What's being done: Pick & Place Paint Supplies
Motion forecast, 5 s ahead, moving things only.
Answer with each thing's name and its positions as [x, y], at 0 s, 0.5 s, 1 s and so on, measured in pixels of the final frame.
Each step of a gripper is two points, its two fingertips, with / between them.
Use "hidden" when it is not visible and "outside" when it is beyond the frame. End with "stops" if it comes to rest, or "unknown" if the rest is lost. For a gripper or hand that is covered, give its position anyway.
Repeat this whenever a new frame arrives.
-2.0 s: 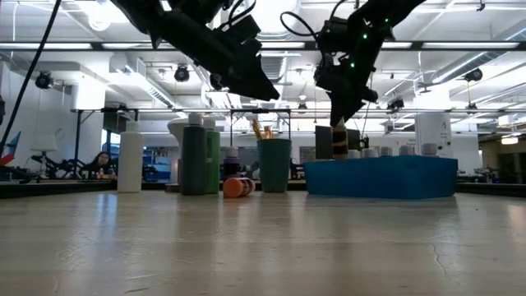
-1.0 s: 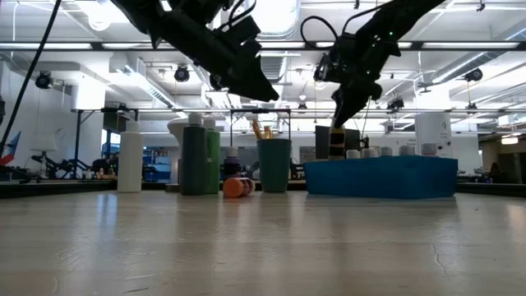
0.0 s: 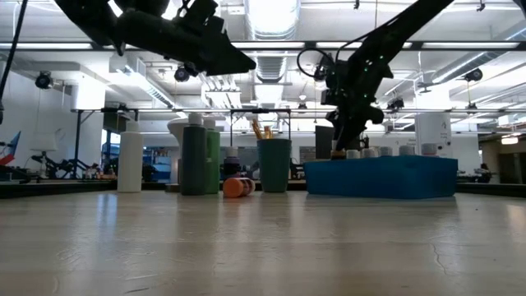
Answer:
robot's left gripper: [247, 70]/[254, 66] [247, 71]/[254, 66] [247, 70]/[255, 65] [247, 70]/[255, 66] [247, 70]/[254, 66] [247, 70]/[254, 66] [247, 70]/[254, 66] [247, 70]/[254, 66] [243, 79]/[252, 74] [241, 105]/[255, 99] [234, 136]/[252, 136]
robot's right gripper: [335, 149]/[332, 149] [336, 149]/[333, 149] [335, 153]/[332, 154] [332, 157]/[329, 158] [334, 157]/[330, 158] [334, 157]/[330, 158] [333, 154]/[329, 156] [331, 144]/[328, 146] [328, 115]/[326, 117] [322, 62]/[321, 62] [327, 56]/[327, 58]

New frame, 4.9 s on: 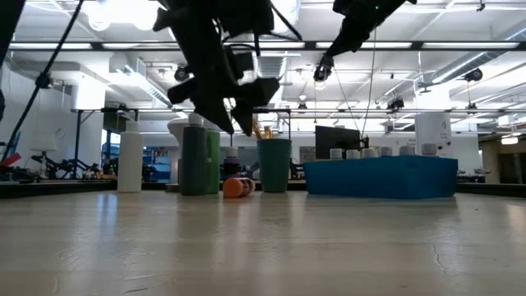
small orange paint bottle: [239, 187] [239, 187] [239, 187] [239, 187] [241, 187] [244, 187] [256, 150] [269, 104] [277, 74] [288, 55] [300, 47]
robot's left gripper: [231, 130]/[248, 131] [235, 148]/[253, 148] [230, 167]/[254, 170] [226, 189]/[250, 193] [229, 192]/[247, 194] [233, 190]/[245, 193] [248, 169]/[258, 173] [280, 123]/[288, 121] [275, 85]/[281, 79] [286, 67]/[292, 61] [300, 59]/[306, 53]
robot's right gripper: [326, 54]/[326, 56] [328, 56]/[327, 59] [328, 56]/[327, 59] [330, 58]/[329, 60] [331, 59]/[331, 60] [334, 61]/[333, 62] [341, 64]/[340, 67] [343, 58]/[342, 59] [336, 44]/[334, 46] [330, 21]/[322, 33] [326, 12]/[318, 25]

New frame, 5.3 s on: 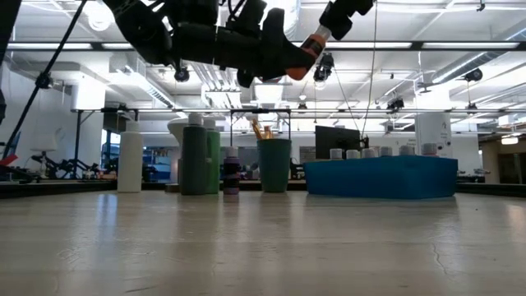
small orange paint bottle: [308, 53] [311, 52] [311, 51] [311, 50] [311, 49] [312, 51] [320, 60] [344, 85] [358, 106] [355, 138] [349, 148]
robot's left gripper: [307, 61]/[313, 55] [309, 60]/[315, 54] [308, 60]/[314, 54] [309, 58]/[315, 52] [309, 58]/[315, 51] [309, 58]/[316, 50] [300, 67]/[316, 58] [273, 82]/[291, 80] [271, 86]/[288, 85] stops
robot's right gripper: [326, 18]/[317, 32] [321, 27]/[313, 39] [324, 31]/[317, 42] [323, 32]/[318, 40] [322, 32]/[318, 39] [323, 32]/[318, 39] [328, 38]/[323, 44] [350, 67]/[348, 70] [362, 90]/[358, 92] [356, 124]/[352, 125] [349, 135]/[345, 136]

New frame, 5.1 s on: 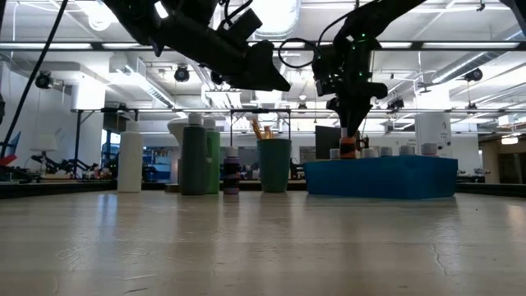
small orange paint bottle: [348, 150] [351, 161] [353, 166] [354, 168] stops
robot's right gripper: [348, 136]/[345, 137] [353, 147]/[349, 147] [354, 152]/[350, 153] [356, 153]/[352, 154] [357, 155]/[353, 155] [358, 156]/[353, 156] [358, 156]/[352, 156] [358, 156]/[352, 156] [358, 155]/[351, 156] [358, 152]/[351, 152] [353, 136]/[347, 135]

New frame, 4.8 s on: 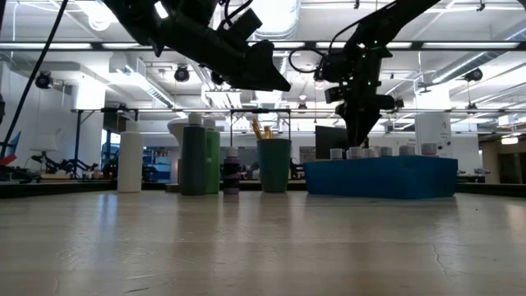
robot's left gripper: [271, 88]/[287, 87] [271, 88]/[287, 87] [271, 87]/[287, 85] [242, 92]/[252, 95] [231, 93]/[227, 98] [234, 115]/[228, 122] [242, 94]/[250, 102] [233, 68]/[260, 71] [194, 122]/[219, 125] [154, 141]/[179, 144] [149, 156]/[173, 159]
robot's right gripper: [357, 144]/[350, 144] [343, 113]/[338, 113] [334, 86]/[332, 87] [330, 74]/[329, 74] [326, 80]/[326, 81] [329, 83]/[328, 84] [331, 88]/[330, 88] [333, 91]/[332, 92] [332, 92]/[332, 93] [325, 89]/[325, 90] [318, 85]/[318, 86]

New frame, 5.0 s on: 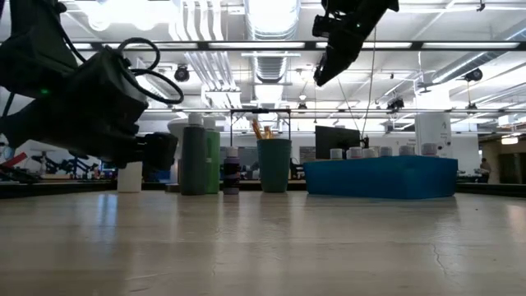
large dark green paint bottle: [194, 155] [194, 155] [194, 155] [194, 155] [194, 155] [194, 155] [194, 155] [194, 155] [199, 154] [212, 149] [226, 145]
robot's left gripper: [149, 156]/[173, 159] [163, 161]/[182, 165] [175, 158]/[193, 160] [180, 165]/[198, 170] [180, 166]/[198, 172] [179, 169]/[199, 173] [179, 167]/[205, 173] [180, 161]/[206, 166] [182, 162]/[206, 165] [190, 163]/[205, 165] [213, 162]/[224, 161]

